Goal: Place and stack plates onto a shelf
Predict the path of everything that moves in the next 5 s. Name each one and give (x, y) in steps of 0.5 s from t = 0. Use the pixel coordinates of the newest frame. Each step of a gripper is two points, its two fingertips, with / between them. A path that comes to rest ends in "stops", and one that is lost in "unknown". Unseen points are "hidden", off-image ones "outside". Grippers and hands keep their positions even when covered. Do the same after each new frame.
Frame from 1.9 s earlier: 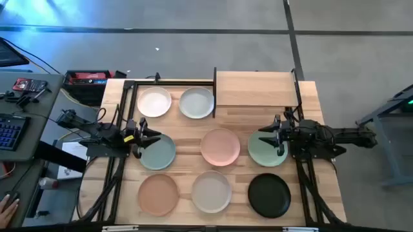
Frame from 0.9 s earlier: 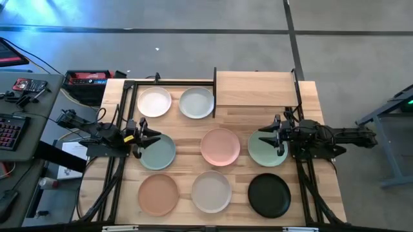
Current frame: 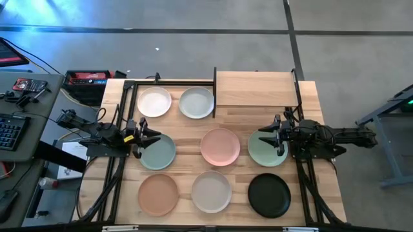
robot's left gripper: (161, 134)/(160, 138) (161, 134)/(160, 138) (161, 134)/(160, 138) (161, 134)/(160, 138) (158, 127)/(157, 130) (156, 123)/(156, 126) (156, 122)/(156, 124) (156, 121)/(156, 124) (156, 121)/(156, 124) (156, 121)/(156, 124) (159, 125)/(159, 127)
robot's right gripper: (258, 138)/(258, 131) (258, 138)/(258, 131) (258, 138)/(258, 131) (258, 138)/(258, 131) (258, 138)/(258, 131) (262, 123)/(262, 118) (283, 104)/(282, 98) (253, 100)/(255, 93) (225, 113)/(229, 108) (213, 138)/(217, 134) (210, 154)/(214, 149)

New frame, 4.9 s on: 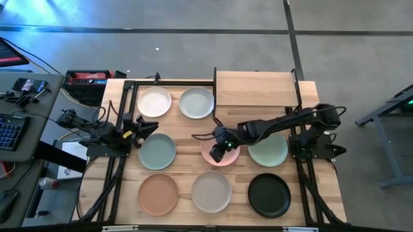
pink plate: (220, 147) (220, 147) (220, 147) (220, 147) (220, 146) (220, 146) (215, 146) (212, 142) (226, 123) (240, 104) (254, 89)
robot's right gripper: (210, 152)/(214, 147) (211, 165)/(214, 159) (213, 166)/(215, 159) (214, 166)/(216, 160) (215, 164)/(216, 163) (213, 164)/(213, 164) (207, 163)/(207, 163) (200, 157)/(200, 157) (202, 142)/(202, 142) (225, 112)/(225, 112) (241, 100)/(241, 100)

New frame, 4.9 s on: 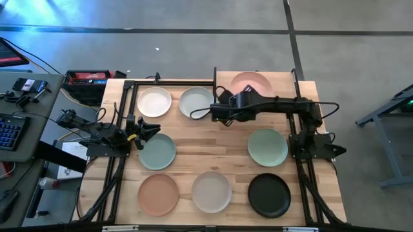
pink plate: (251, 89) (266, 88) (275, 87) stops
robot's left gripper: (160, 126)/(160, 129) (160, 125)/(160, 128) (159, 123)/(160, 126) (159, 123)/(160, 126) (159, 123)/(160, 126) (159, 123)/(160, 126) (157, 120)/(157, 122) (143, 102)/(144, 105) (150, 95)/(153, 99) (182, 102)/(184, 107) (188, 104)/(189, 108)
robot's right gripper: (237, 101)/(237, 101) (255, 97)/(255, 97) (256, 93)/(256, 93) (258, 93)/(258, 93) (256, 95)/(256, 95) (255, 96)/(257, 94) (246, 90)/(249, 88) (237, 80)/(241, 77) (228, 79)/(231, 76) (228, 82)/(230, 79) (229, 83)/(231, 80)

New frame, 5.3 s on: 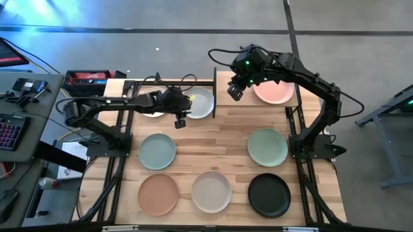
light grey plate: (196, 102) (196, 102) (196, 103) (193, 103) (190, 102) (190, 112) (190, 119) (192, 124) (193, 125) (199, 125) (217, 111)
robot's left gripper: (191, 109)/(191, 113) (191, 115)/(191, 119) (190, 116)/(190, 119) (190, 119)/(190, 119) (187, 119)/(187, 119) (181, 130)/(181, 130) (181, 137)/(181, 137) (181, 141)/(181, 141) (182, 140)/(181, 141) (182, 140)/(181, 143) (183, 130)/(182, 134)
robot's right gripper: (229, 83)/(232, 80) (229, 83)/(231, 80) (229, 83)/(231, 80) (229, 83)/(231, 80) (229, 83)/(232, 80) (222, 95)/(226, 94) (214, 111)/(218, 109) (211, 119)/(215, 117) (212, 119)/(213, 119) (217, 119)/(217, 119) (233, 101)/(233, 101)

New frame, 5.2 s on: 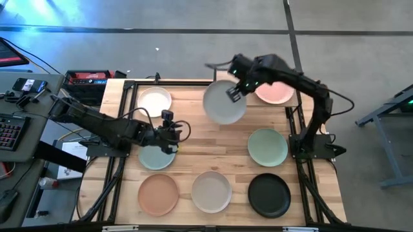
light grey plate: (225, 102) (245, 84) (254, 75) (262, 69) (270, 75) (272, 81) (272, 82) (271, 85) stops
robot's left gripper: (182, 126)/(182, 130) (182, 116)/(182, 120) (179, 108)/(180, 112) (177, 103)/(179, 108) (177, 103)/(178, 107) (178, 105)/(179, 109) (178, 105)/(179, 109) (178, 105)/(179, 109) (177, 111)/(178, 115) (169, 120)/(171, 124) (170, 123)/(171, 127)
robot's right gripper: (241, 90)/(241, 90) (260, 72)/(260, 72) (271, 66)/(271, 66) (284, 63)/(284, 63) (289, 78)/(289, 78) (290, 88)/(290, 88) (290, 87)/(292, 88) (288, 87)/(292, 89) (281, 93)/(284, 96) (262, 107)/(265, 109) (238, 139)/(242, 139)

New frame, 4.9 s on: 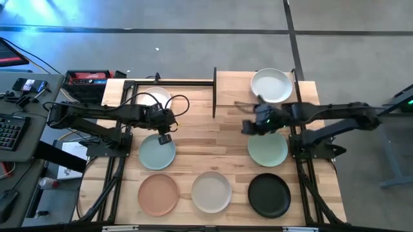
robot's right gripper: (241, 133)/(245, 132) (235, 162)/(240, 163) (237, 179)/(242, 181) (241, 181)/(246, 183) (249, 188)/(254, 189) (247, 189)/(252, 190) (245, 193)/(251, 194) (250, 192)/(250, 192) (248, 192)/(249, 192) (248, 192)/(250, 192) (249, 191)/(252, 191)

